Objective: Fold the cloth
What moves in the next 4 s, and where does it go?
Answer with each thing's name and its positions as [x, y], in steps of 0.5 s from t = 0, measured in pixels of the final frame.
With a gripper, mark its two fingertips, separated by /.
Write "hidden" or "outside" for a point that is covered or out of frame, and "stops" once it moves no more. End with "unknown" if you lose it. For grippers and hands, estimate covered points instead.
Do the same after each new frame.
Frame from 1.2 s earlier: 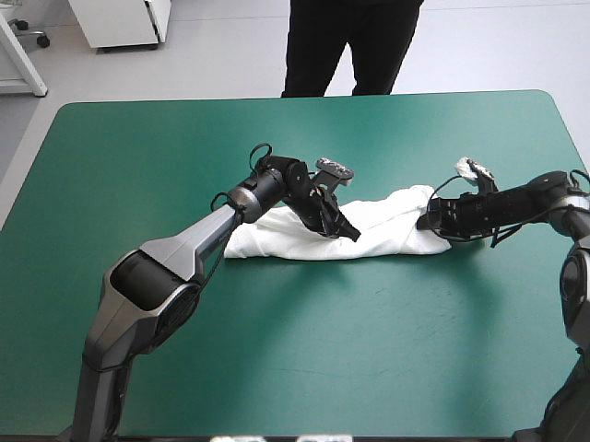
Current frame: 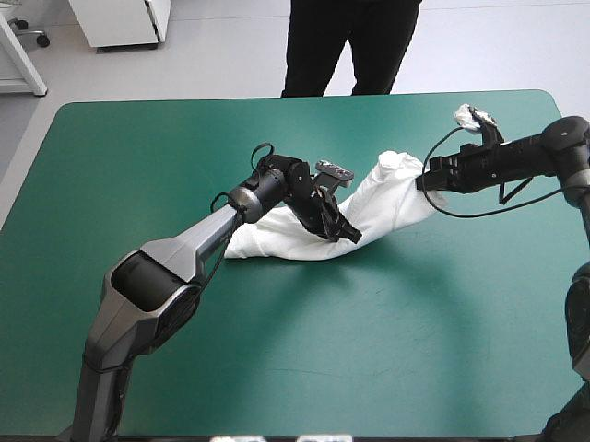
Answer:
white cloth: [339, 215] [327, 216] [303, 220] [290, 223] [289, 224] [289, 225] [289, 225] [296, 225] [467, 253]
left gripper: [357, 242]/[360, 237] [319, 204]/[322, 197] [271, 180]/[276, 171] [244, 174]/[251, 163] [236, 173]/[243, 161] [229, 173]/[235, 160] stops
right gripper: [417, 186]/[418, 180] [391, 189]/[391, 182] [323, 197]/[323, 192] [310, 203]/[308, 195] [349, 204]/[346, 190] [382, 217]/[378, 197] [333, 231]/[335, 213] [336, 229]/[333, 218] [513, 271]/[510, 264]

